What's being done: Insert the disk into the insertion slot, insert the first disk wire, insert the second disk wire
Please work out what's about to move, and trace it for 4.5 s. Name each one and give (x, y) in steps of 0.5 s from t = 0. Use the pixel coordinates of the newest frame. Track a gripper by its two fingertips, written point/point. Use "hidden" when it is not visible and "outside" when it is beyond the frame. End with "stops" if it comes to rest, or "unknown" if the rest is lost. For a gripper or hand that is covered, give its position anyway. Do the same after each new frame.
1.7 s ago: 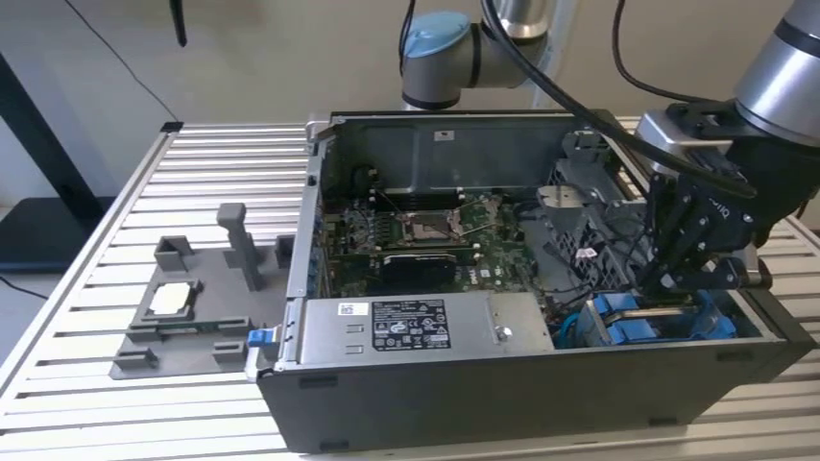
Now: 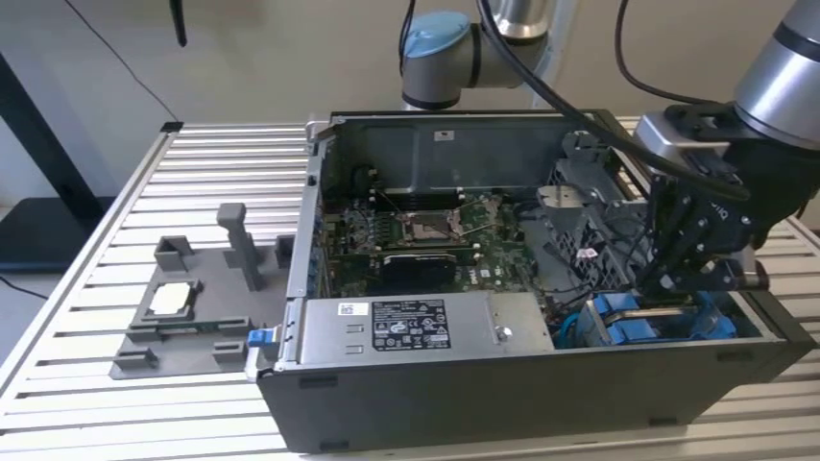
gripper: (648, 285)/(651, 290) (648, 286)/(650, 291) (646, 288)/(649, 293) (646, 288)/(649, 293) (646, 288)/(649, 293) (645, 286)/(650, 295) (647, 281)/(653, 293) (652, 272)/(659, 284) (657, 264)/(664, 276) (662, 257)/(669, 269)

